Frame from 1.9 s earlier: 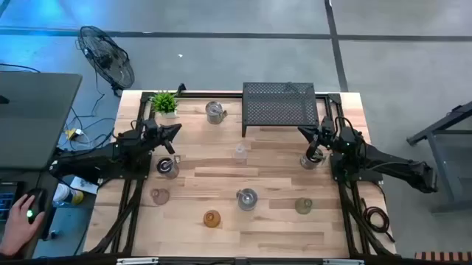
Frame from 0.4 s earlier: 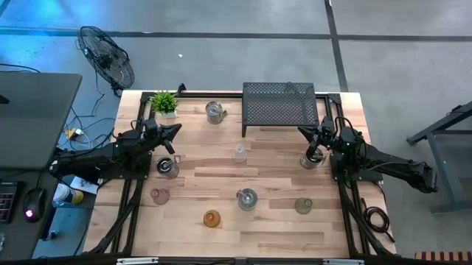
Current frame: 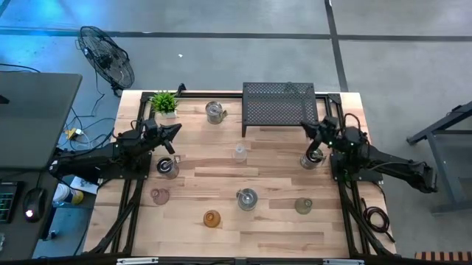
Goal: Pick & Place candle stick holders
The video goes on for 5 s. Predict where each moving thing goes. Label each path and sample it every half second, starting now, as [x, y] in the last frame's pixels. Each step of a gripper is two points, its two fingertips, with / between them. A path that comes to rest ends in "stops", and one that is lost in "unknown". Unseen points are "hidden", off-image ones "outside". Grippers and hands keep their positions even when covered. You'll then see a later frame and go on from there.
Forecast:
silver metal candle holder with handle: [313, 158] [313, 158] [313, 158] hidden hidden [313, 158] [309, 154] [291, 139] [292, 106] hidden hidden
robot's right gripper: [300, 121]/[300, 121] [309, 110]/[309, 110] [299, 135]/[299, 135] [304, 159]/[304, 159] [306, 158]/[310, 154] [304, 157]/[306, 156] [303, 158]/[304, 158] [288, 149]/[288, 148] [299, 99]/[299, 99] [304, 85]/[304, 85] [306, 82]/[306, 82]

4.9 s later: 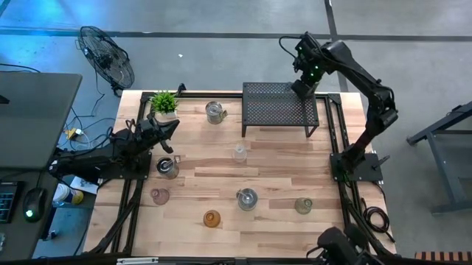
robot's left gripper: [179, 121]/[179, 121] [181, 123]/[181, 123] [181, 124]/[181, 124] [181, 124]/[181, 124] [181, 124]/[181, 124] [181, 124]/[181, 124] [181, 124]/[181, 124] [181, 124]/[181, 124] [186, 130]/[186, 130] [190, 134]/[190, 134] [190, 134]/[190, 134]
robot's right gripper: [306, 82]/[306, 82] [304, 82]/[304, 82] [306, 84]/[306, 84] [304, 85]/[306, 83] [302, 87]/[304, 83] [301, 88]/[303, 84] [301, 85]/[305, 79] [293, 94]/[293, 93] [262, 134]/[262, 134] [241, 151]/[244, 145] [234, 153]/[240, 139]

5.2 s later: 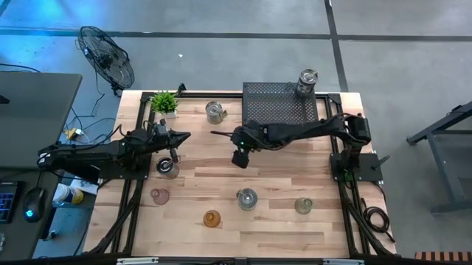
clear glass candle holder: hidden hidden hidden [274, 138] hidden hidden hidden hidden hidden [308, 105] hidden
robot's right gripper: [233, 152]/[239, 139] [234, 154]/[238, 145] [234, 152]/[237, 145] [289, 124]/[295, 118] [305, 105]/[312, 101] [307, 103]/[313, 99] [305, 103]/[313, 99] [305, 101]/[313, 96] [305, 101]/[315, 95] [305, 91]/[316, 84] [294, 104]/[295, 103]

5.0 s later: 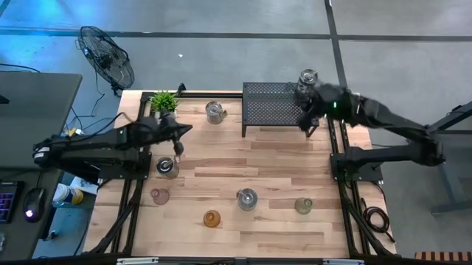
silver metal candle holder with handle: [215, 113] [215, 113] [215, 113] [216, 119] [218, 138] [236, 151] [259, 154] [256, 149] stops
robot's left gripper: [193, 126]/[193, 126] [206, 119]/[206, 120] [212, 110]/[214, 117] [213, 114]/[213, 116] [209, 129]/[209, 129] [239, 154]/[239, 155] [262, 153]/[262, 153] [261, 151]/[263, 157] [240, 156]/[240, 157] [216, 135]/[216, 135] [213, 132]/[213, 132]
robot's right gripper: [294, 104]/[295, 103] [276, 137]/[276, 136] [276, 142]/[276, 142] [276, 142]/[276, 142] [276, 142]/[276, 142] [276, 142]/[276, 142] [276, 142]/[276, 142] [276, 142]/[276, 142] [278, 143]/[278, 143] [270, 157]/[272, 156] [260, 151]/[266, 151]

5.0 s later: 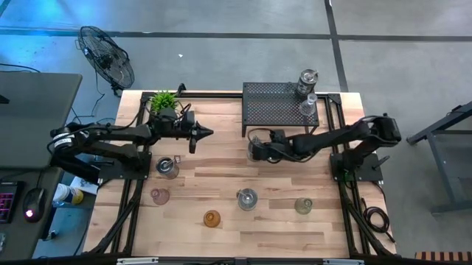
silver metal candle holder with handle: [256, 151] [257, 158] [263, 156] [261, 161] [261, 161] hidden hidden hidden hidden hidden hidden
robot's right gripper: [260, 151]/[266, 151] [266, 151]/[266, 151] [268, 146]/[268, 146] [267, 153]/[270, 150] [273, 155]/[277, 151] [259, 165]/[262, 160] [256, 168]/[259, 163] [258, 167]/[258, 167] [259, 160]/[259, 160] [266, 163]/[267, 163] [264, 166]/[268, 160]

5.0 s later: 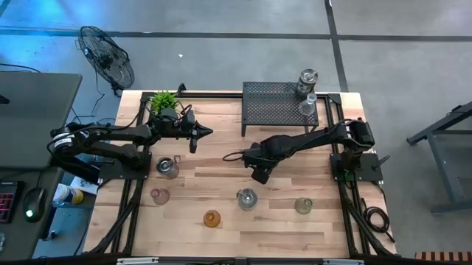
robot's right gripper: [264, 166]/[268, 160] [266, 161]/[266, 161] [264, 152]/[264, 152] [268, 118]/[268, 118] [282, 86]/[282, 86] [285, 82]/[285, 82] [285, 85]/[285, 85] [288, 85]/[288, 85] [289, 85]/[289, 84] [290, 85]/[290, 81] [279, 82]/[279, 81]

